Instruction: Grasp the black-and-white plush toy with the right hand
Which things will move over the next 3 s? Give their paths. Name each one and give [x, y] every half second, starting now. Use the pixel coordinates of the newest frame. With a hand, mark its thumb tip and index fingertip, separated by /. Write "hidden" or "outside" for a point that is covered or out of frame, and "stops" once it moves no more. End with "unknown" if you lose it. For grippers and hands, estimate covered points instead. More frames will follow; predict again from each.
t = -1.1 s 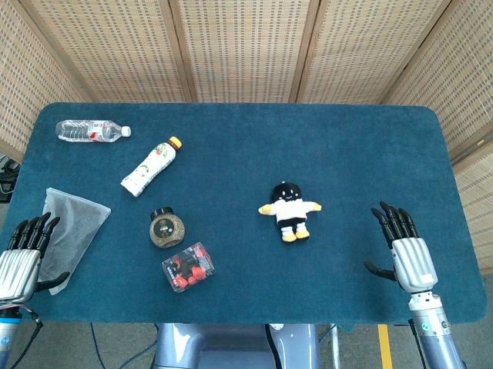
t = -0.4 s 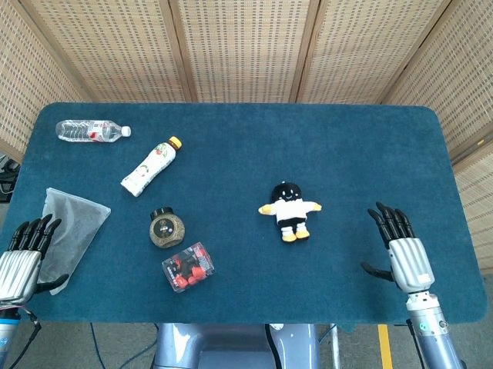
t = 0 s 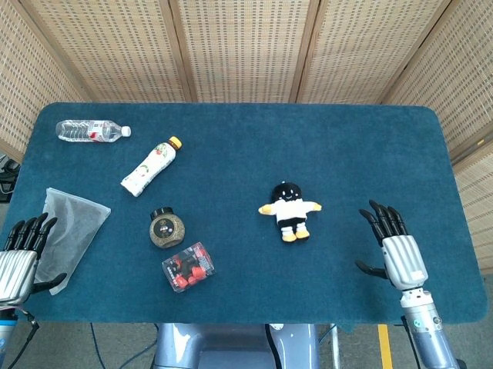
left robot hand: [65, 274]/[56, 218] [63, 273]/[52, 217] stops
right robot hand: [356, 262]/[360, 210] [317, 243]/[312, 199] [271, 236]/[262, 198] [251, 229]/[246, 202] [266, 223]/[258, 196] [270, 220]/[261, 197] [275, 218]/[267, 197]

